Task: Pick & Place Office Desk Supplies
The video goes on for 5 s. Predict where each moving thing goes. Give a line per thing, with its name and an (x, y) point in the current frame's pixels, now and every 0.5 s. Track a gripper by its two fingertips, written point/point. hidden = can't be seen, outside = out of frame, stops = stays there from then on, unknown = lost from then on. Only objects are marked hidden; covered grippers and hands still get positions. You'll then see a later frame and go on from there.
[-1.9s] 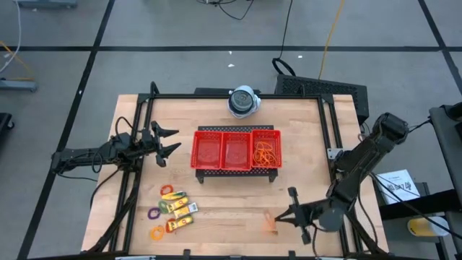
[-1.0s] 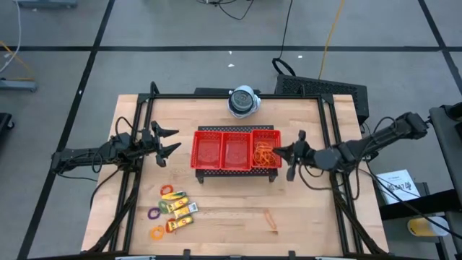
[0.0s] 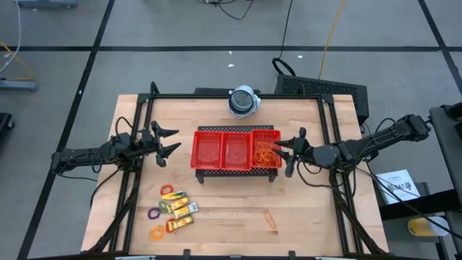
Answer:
orange rubber band: (270, 220) (270, 220) (270, 220) (270, 220) (270, 220) (269, 219) (269, 216) (271, 211) (268, 193) (266, 175) (263, 157)
robot's right gripper: (273, 147)/(275, 142) (274, 174)/(271, 163) (277, 217)/(271, 205) (270, 229)/(268, 218) (271, 224)/(271, 214) (276, 212)/(276, 209) (274, 209)/(274, 209) (269, 206)/(269, 206) (266, 202)/(266, 202) (270, 180)/(270, 180) (268, 153)/(268, 153)

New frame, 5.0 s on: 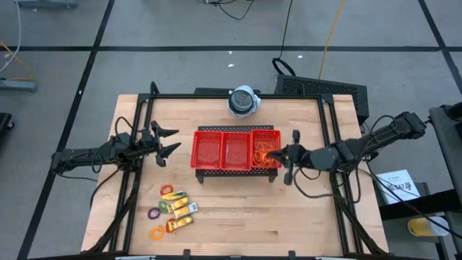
robot's right gripper: (268, 153)/(268, 153) (267, 147)/(269, 140) (267, 148)/(270, 137) (288, 149)/(291, 137) (293, 153)/(295, 142) (299, 148)/(301, 137) (295, 160)/(295, 149) (296, 176)/(292, 165) stops

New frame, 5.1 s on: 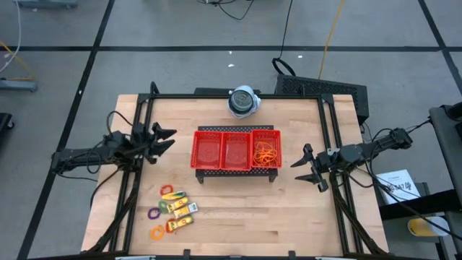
yellow glue tube: (174, 195) (174, 195) (174, 195) (174, 195) (175, 195) (175, 194) (173, 192) (175, 192) (183, 195) (195, 200) (214, 168)
red coiled hair tie: (167, 191) (167, 191) hidden hidden hidden hidden hidden hidden hidden hidden (176, 182)
robot's left gripper: (176, 132)/(174, 141) (181, 157)/(179, 169) (167, 184)/(172, 195) (167, 188)/(172, 199) (172, 195)/(173, 200) (172, 196)/(174, 200) (171, 191)/(173, 195) (173, 189)/(175, 193) (170, 199)/(170, 200) (190, 207)/(190, 208) (215, 177)/(215, 178)

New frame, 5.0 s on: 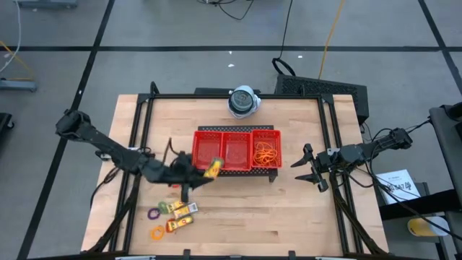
yellow glue tube: (214, 168) (222, 140) (236, 141) (238, 145) (242, 153) (243, 159) (243, 161) (243, 161) (238, 157) stops
robot's left gripper: (215, 177)/(215, 178) (224, 148)/(225, 149) (233, 146)/(235, 149) (234, 147)/(235, 149) (233, 147)/(235, 152) (233, 147)/(236, 155) (239, 174)/(239, 183) (243, 173)/(244, 181) (241, 164)/(244, 172) (242, 164)/(244, 172) (200, 142)/(205, 150)

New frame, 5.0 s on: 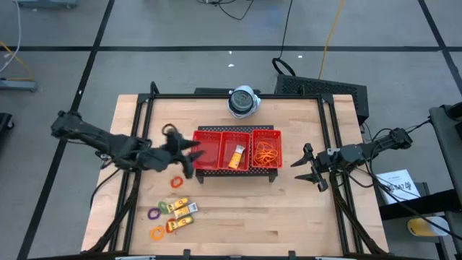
yellow glue tube: (178, 204) (178, 204) (178, 204) (178, 204) (178, 204) (178, 204) (178, 204) (178, 204) (179, 203) (203, 214) (228, 184)
robot's left gripper: (200, 142)/(205, 150) (177, 141)/(184, 146) (184, 144)/(190, 148) (190, 146)/(196, 151) (182, 173)/(185, 180) (178, 197)/(180, 205) (178, 201)/(181, 209) (178, 199)/(180, 206) (181, 202)/(182, 206) (209, 216)/(208, 220) (232, 183)/(230, 189)

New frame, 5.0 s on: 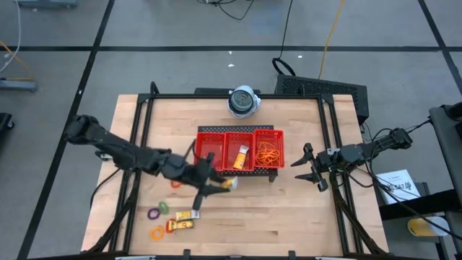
yellow glue tube: (228, 184) (235, 166) (242, 147) (242, 144) stops
robot's left gripper: (232, 183)/(230, 189) (238, 139)/(239, 145) (245, 141)/(245, 146) (242, 140)/(243, 146) (241, 139)/(242, 144) (240, 135)/(243, 146) (232, 148)/(233, 163) (204, 194)/(202, 208) (189, 212)/(190, 227) (184, 221)/(185, 235) (182, 220)/(183, 234)

